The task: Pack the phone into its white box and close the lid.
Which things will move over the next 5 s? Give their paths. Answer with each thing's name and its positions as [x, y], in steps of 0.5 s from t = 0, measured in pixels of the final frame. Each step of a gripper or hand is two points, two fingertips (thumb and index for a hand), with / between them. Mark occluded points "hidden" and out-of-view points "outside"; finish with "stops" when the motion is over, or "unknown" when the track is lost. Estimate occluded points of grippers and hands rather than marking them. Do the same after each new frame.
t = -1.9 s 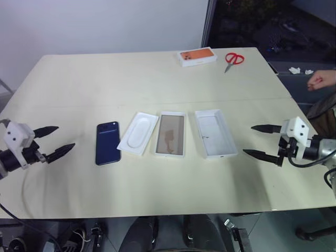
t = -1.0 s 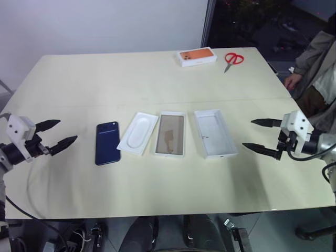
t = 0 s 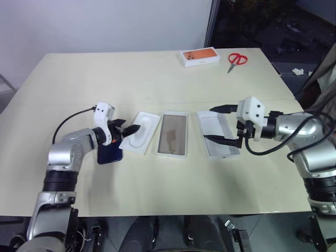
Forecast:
white molded insert tray: [140, 133] [141, 133] [144, 134] [148, 136] [151, 135] [167, 133] [180, 133] stops
white box base with brown interior: [173, 134] [174, 134] [176, 135] stops
left gripper: [126, 121]/[141, 125] [137, 128]/[149, 129] [139, 133]/[147, 132] [139, 137]/[144, 136] [141, 138]/[144, 136] [156, 135]/[159, 133] [169, 132]/[172, 129] [147, 120]/[154, 127] [130, 115]/[140, 129] [124, 115]/[135, 130] [125, 115]/[136, 129]
right gripper: [209, 110]/[203, 136] [208, 111]/[201, 138] [207, 112]/[201, 138] [207, 112]/[200, 138] [207, 114]/[200, 139] [211, 119]/[205, 144] [215, 123]/[209, 147] [196, 120]/[192, 134] [177, 124]/[176, 125] [178, 137]/[177, 138] [174, 124]/[173, 125]
bystander's hand: outside outside outside outside outside outside [324, 113]/[328, 118] [301, 90]/[305, 93] [277, 59]/[282, 64] [311, 69]/[318, 72] [325, 76]/[330, 80]

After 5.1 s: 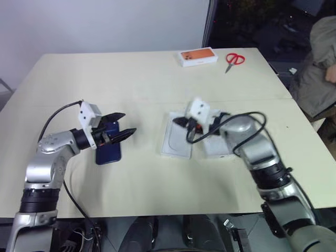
left gripper: [125, 114]/[137, 129] [121, 117]/[132, 132] [134, 123]/[144, 138] [123, 128]/[132, 138] [107, 136]/[114, 139] [90, 145]/[95, 140] [96, 143]/[104, 138] [111, 144]/[118, 140] [110, 144]/[117, 139] [111, 151]/[115, 148] [113, 151]/[116, 148]
right gripper: [173, 120]/[172, 121] [196, 128]/[195, 130] [192, 131]/[191, 132] [175, 133]/[175, 134] [151, 138]/[150, 140] [126, 142]/[126, 145] [117, 143]/[117, 146] [119, 143]/[119, 145] [120, 142]/[120, 145] [122, 142]/[122, 145] [124, 141]/[124, 144]

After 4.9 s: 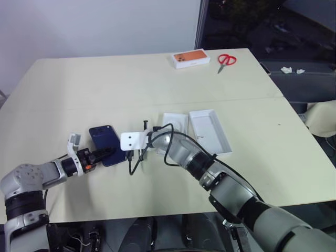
dark blue phone: [108, 146] [108, 142] [112, 136] [116, 130] [119, 126] [119, 127] [122, 125] [141, 135] [161, 144] [157, 142] [153, 142]
white molded insert tray: [173, 135] [173, 135] [175, 134] [175, 134] [174, 135] [170, 140] [166, 143] stops
white box base with brown interior: [173, 135] [173, 135] [175, 135] [175, 135] [174, 136] [170, 141] [166, 144] stops
left gripper: [112, 151]/[116, 149] [114, 149]/[116, 147] [117, 144]/[120, 141] [120, 138]/[123, 135] [123, 134]/[126, 131] [124, 135]/[126, 132] [125, 134]/[128, 131] [143, 143]/[146, 141] [161, 152]/[164, 151] [154, 149]/[160, 146] [147, 145]/[154, 142]
right gripper: [123, 142]/[123, 145] [130, 136]/[130, 138] [143, 131]/[142, 137] [161, 140]/[159, 152] [170, 150]/[168, 164] [166, 156]/[165, 166] [162, 160]/[162, 171] [174, 144]/[171, 161] [185, 128]/[180, 151] [183, 125]/[177, 147] [181, 122]/[175, 144]

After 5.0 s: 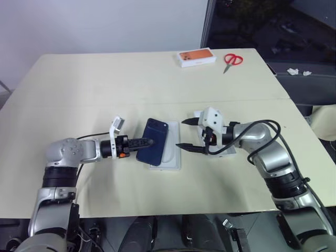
dark blue phone: [153, 142] [160, 144] [167, 145] [173, 147] [181, 148] [189, 150] [194, 151] [190, 143] stops
white box base with brown interior: [165, 146] [168, 146] [170, 146] [174, 147] [182, 149] [190, 151] [195, 152] [191, 143] stops
white box lid with blue phone picture: [215, 134] [215, 134] [215, 134] [217, 134] [223, 135] [229, 136] [231, 137] stops
left gripper: [147, 145]/[154, 142] [146, 140]/[153, 137] [145, 135]/[151, 131] [149, 137]/[154, 133] [161, 143]/[164, 141] [172, 149]/[175, 148] [177, 153]/[179, 152] [168, 139]/[175, 142] [161, 135]/[169, 140] [163, 142]/[166, 141] [173, 141]/[175, 141]
right gripper: [181, 122]/[175, 144] [180, 125]/[176, 140] [179, 127]/[178, 136] [184, 134]/[183, 136] [194, 141]/[193, 143] [205, 148]/[204, 150] [209, 149]/[209, 151] [202, 123]/[199, 135] [203, 125]/[200, 140] [203, 135]/[202, 138] [207, 148]/[206, 150]

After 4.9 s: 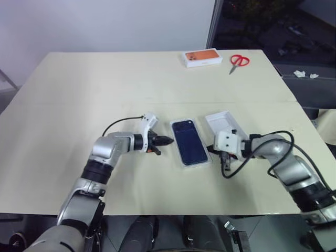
white box lid with blue phone picture: [232, 137] [231, 137] [231, 137] [231, 137] [231, 137] [230, 136] [230, 136] [229, 117] [202, 99] [172, 110] [160, 129]
left gripper: [172, 141]/[174, 140] [176, 143]/[177, 143] [173, 143]/[176, 145] [153, 131]/[161, 139] [145, 127]/[152, 141] [144, 127]/[152, 142] [145, 128]/[153, 142] [145, 128]/[153, 142] [145, 126]/[153, 139] [144, 122]/[153, 134] [147, 127]/[153, 134]
right gripper: [207, 147]/[206, 149] [207, 153]/[206, 154] [209, 148]/[208, 152] [214, 129]/[205, 144] [216, 136]/[205, 149] [217, 142]/[210, 150] [219, 145]/[215, 150] [221, 131]/[219, 134] [199, 117]/[196, 117] [171, 125]/[167, 122] [159, 137]/[156, 135]

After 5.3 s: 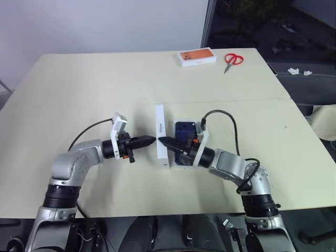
white box base with brown interior: [187, 144] [187, 144] [187, 144] [188, 144] [191, 144] [191, 144] [191, 144] [193, 145] [194, 145] stops
white box lid with blue phone picture: [162, 136] [173, 137] [183, 142] [185, 142] [188, 143] [190, 143] [190, 143] [192, 143] [194, 143] stops
left gripper: [155, 139]/[156, 139] [166, 140]/[168, 140] [169, 141]/[171, 141] [155, 143]/[157, 143] [164, 146]/[166, 146] [171, 142]/[173, 142] [171, 141]/[173, 141] [178, 137]/[180, 137] [178, 136]/[181, 136] [174, 141]/[176, 141] [177, 144]/[179, 144]
right gripper: [161, 141]/[158, 139] [175, 137]/[171, 136] [207, 132]/[200, 140] [207, 132]/[203, 140] [208, 141]/[207, 143] [211, 141]/[210, 143] [211, 139]/[210, 140] [209, 138]/[208, 139] [210, 137]/[209, 138] stops

